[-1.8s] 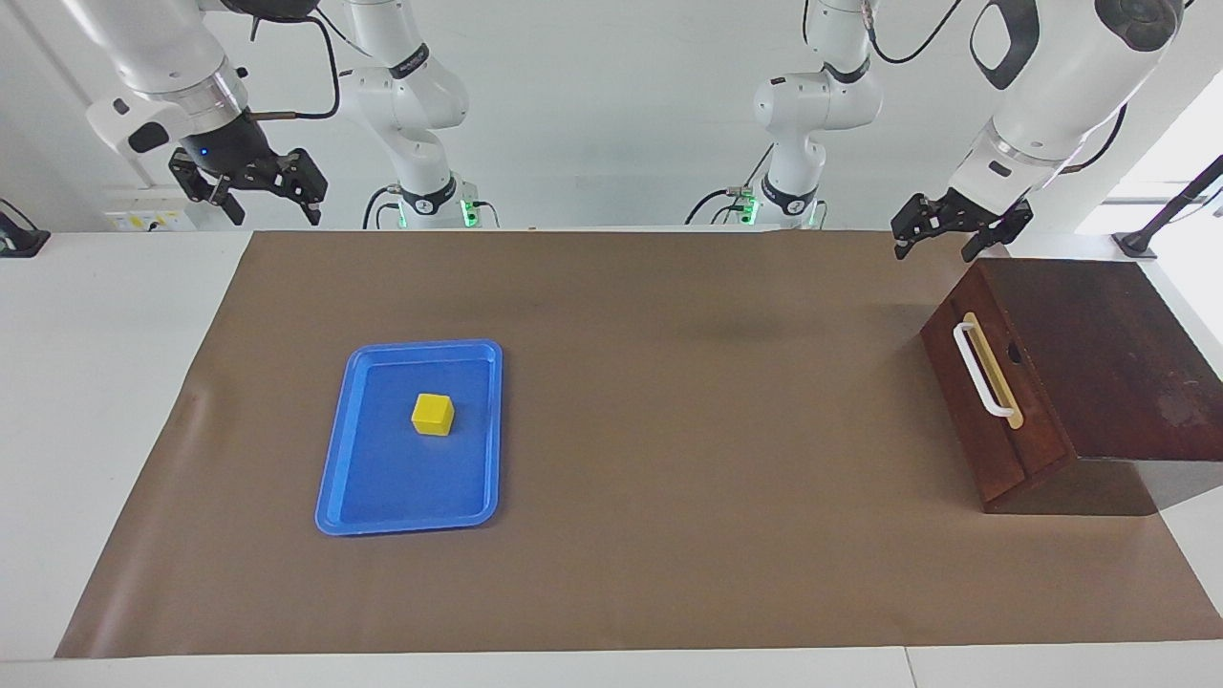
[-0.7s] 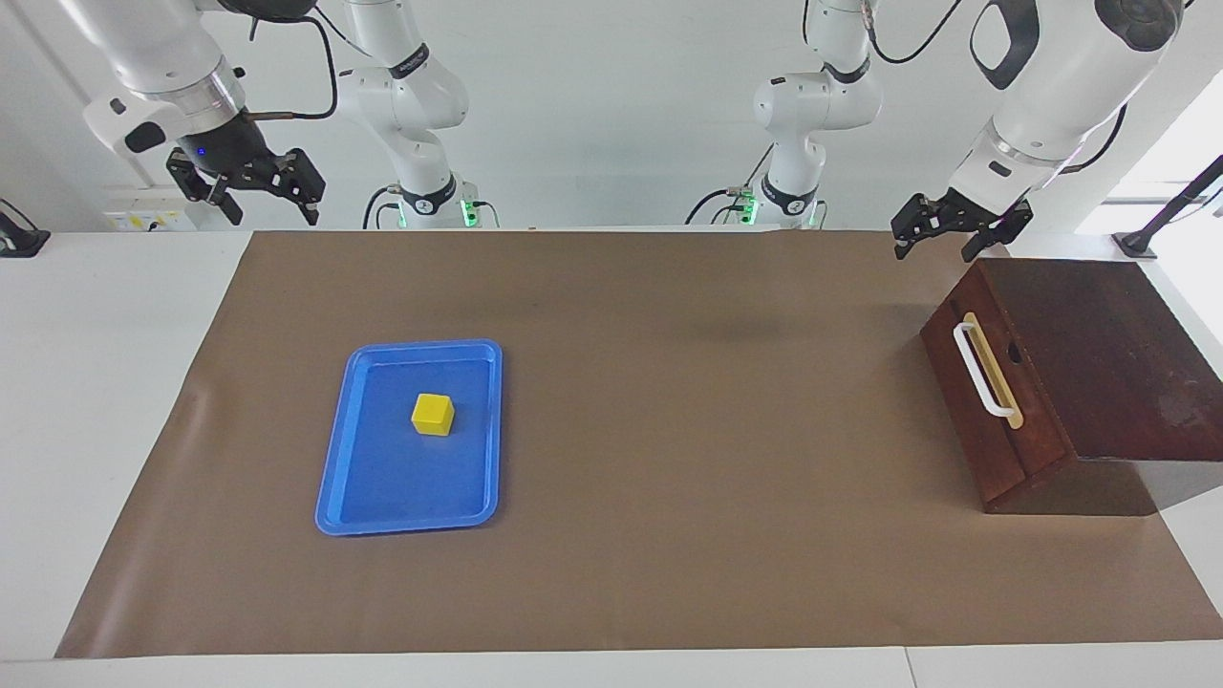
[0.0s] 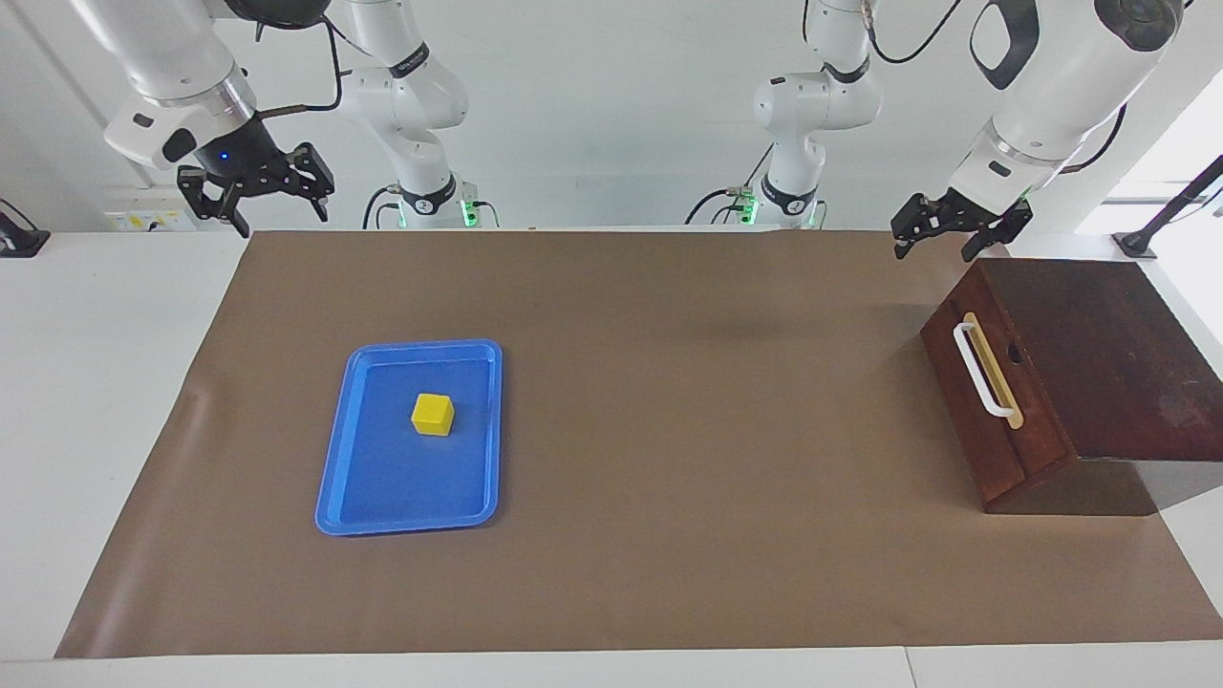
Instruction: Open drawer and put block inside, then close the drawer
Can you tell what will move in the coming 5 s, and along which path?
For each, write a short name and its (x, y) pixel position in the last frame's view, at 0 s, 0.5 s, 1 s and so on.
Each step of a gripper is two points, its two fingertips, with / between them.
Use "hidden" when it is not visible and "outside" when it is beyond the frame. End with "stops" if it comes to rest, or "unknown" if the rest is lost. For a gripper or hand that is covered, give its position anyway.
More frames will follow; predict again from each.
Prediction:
wooden drawer with white handle: (1043, 373) (1043, 373) (1043, 373) (1043, 373) (1043, 373) (1039, 373) (981, 373) (964, 373) stops
robot's left gripper: (903, 254)/(966, 255) (897, 255)/(960, 255) (923, 311)/(992, 304) (928, 381)/(995, 372) (939, 402)/(1006, 396) (932, 410)/(994, 398) (837, 411)/(894, 396) (819, 405)/(874, 389) (832, 392)/(888, 371) (812, 377)/(854, 345) (840, 391)/(855, 345)
robot's right gripper: (249, 233)/(321, 218) (280, 275)/(339, 238) (320, 306)/(360, 259) (347, 335)/(364, 285) (368, 369)/(378, 322) (396, 392)/(404, 347) (404, 408)/(409, 365) (409, 415)/(412, 372) (413, 415)/(418, 371) (413, 419)/(418, 376) (415, 428)/(420, 384)

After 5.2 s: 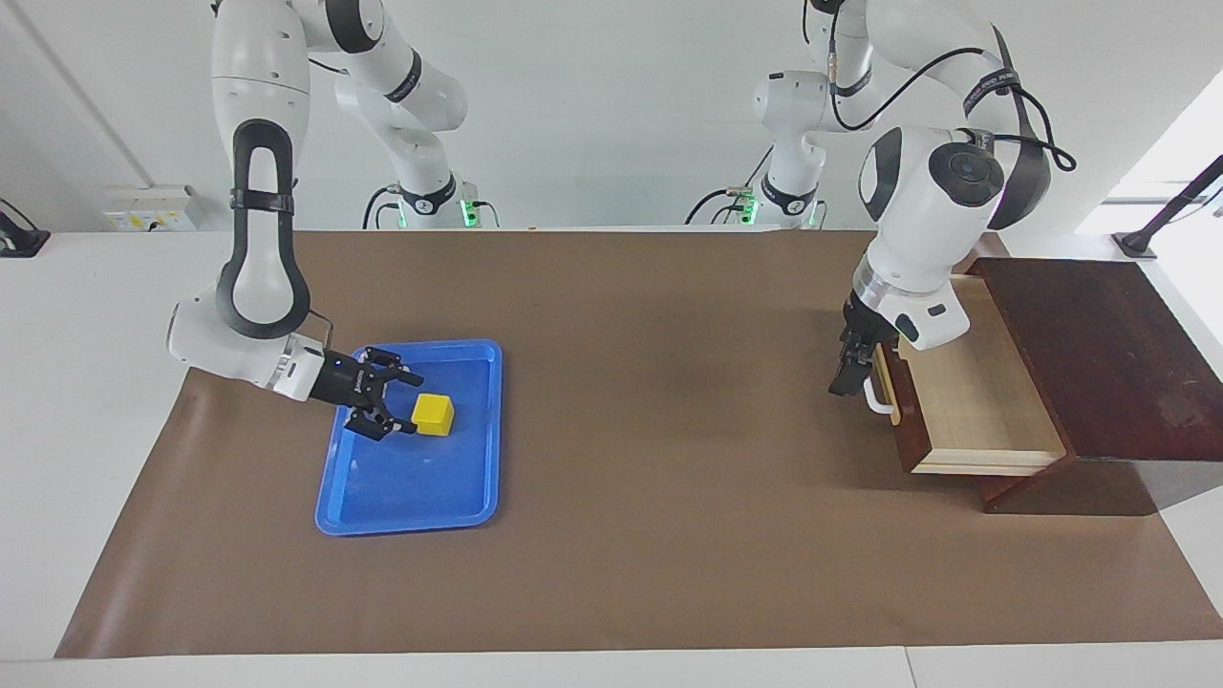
yellow block: (434, 415) (434, 415) (434, 415) (436, 407) (441, 398) (524, 368) (613, 361) (653, 354) stops
robot's left gripper: (839, 391)/(848, 344) (801, 386)/(799, 336) (752, 363)/(738, 314) (747, 342)/(738, 294) (739, 361)/(733, 312) (742, 367)/(734, 319) (742, 372)/(731, 323) (700, 404)/(694, 352) (695, 403)/(688, 351) (675, 391)/(672, 339) (677, 379)/(675, 348)
robot's right gripper: (417, 429)/(422, 386) (419, 430)/(424, 386) (423, 430)/(428, 387) (430, 422)/(432, 397) (430, 414)/(433, 385) (515, 385)/(519, 352) (604, 378)/(608, 346) (649, 368)/(649, 338) stops

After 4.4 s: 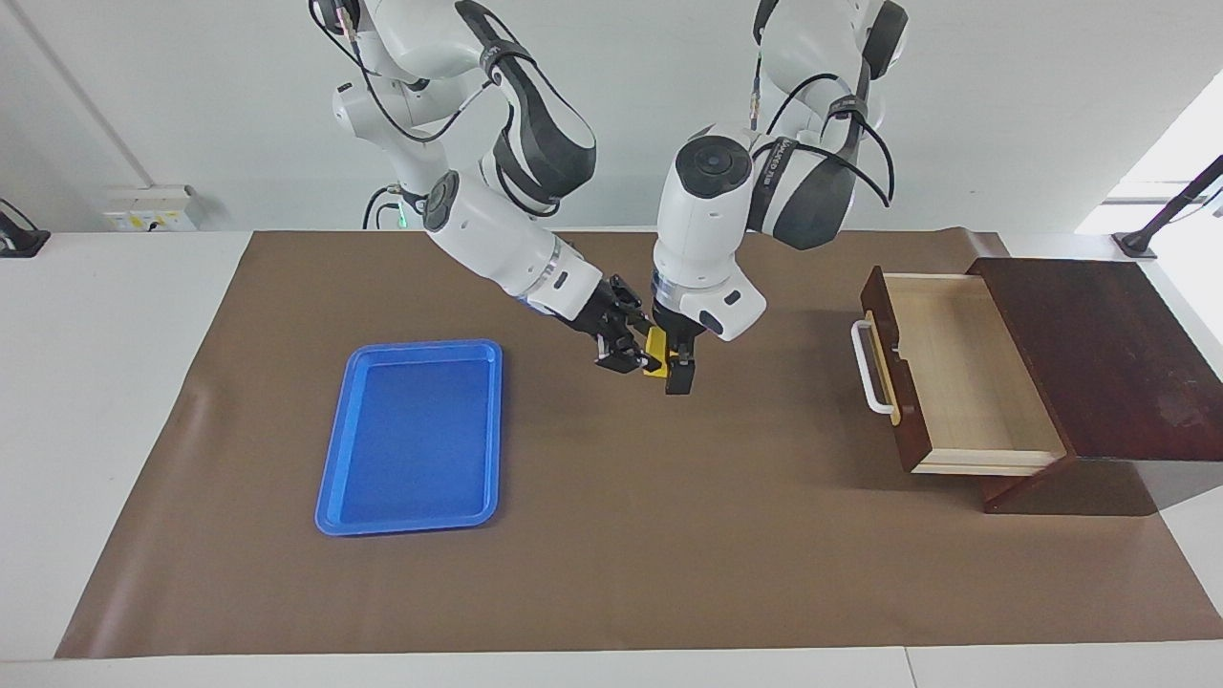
yellow block: (661, 352) (661, 351) (661, 350) (683, 349) (832, 343) (926, 342) (934, 347) (942, 351) (960, 352) (979, 352) (992, 352)
wooden drawer with white handle: (963, 373) (963, 373) (963, 373) (963, 373) (963, 373) (963, 373) (963, 373) (963, 373) (980, 373) (998, 373) (1022, 373)
robot's left gripper: (676, 392)/(673, 341) (678, 384)/(676, 345) (678, 378)/(677, 347) (679, 376)/(678, 346) (801, 373)/(795, 340) (974, 366)/(964, 333) (959, 373)/(949, 344) (969, 374)/(952, 336) (881, 371)/(875, 324) (890, 379)/(881, 332) (990, 372)/(971, 325)
robot's right gripper: (656, 368)/(657, 339) (656, 368)/(657, 339) (657, 367)/(657, 337) (652, 374)/(654, 323) (644, 375)/(647, 324) (577, 390)/(587, 335) (488, 404)/(512, 347) (391, 390)/(433, 337) (343, 319)/(401, 277) (290, 255)/(359, 236) (255, 228)/(328, 225)

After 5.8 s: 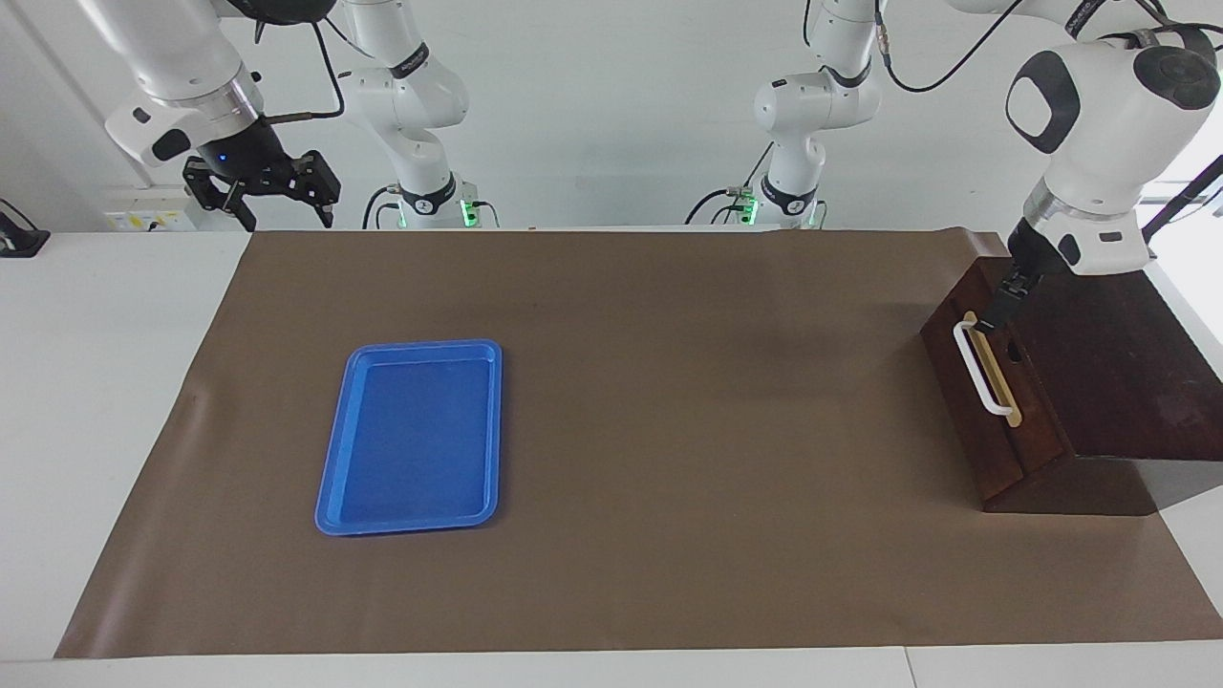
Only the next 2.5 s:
robot's left gripper: (988, 328)/(1014, 289) (939, 305)/(985, 278) (893, 291)/(948, 277) (899, 275)/(958, 268) stops

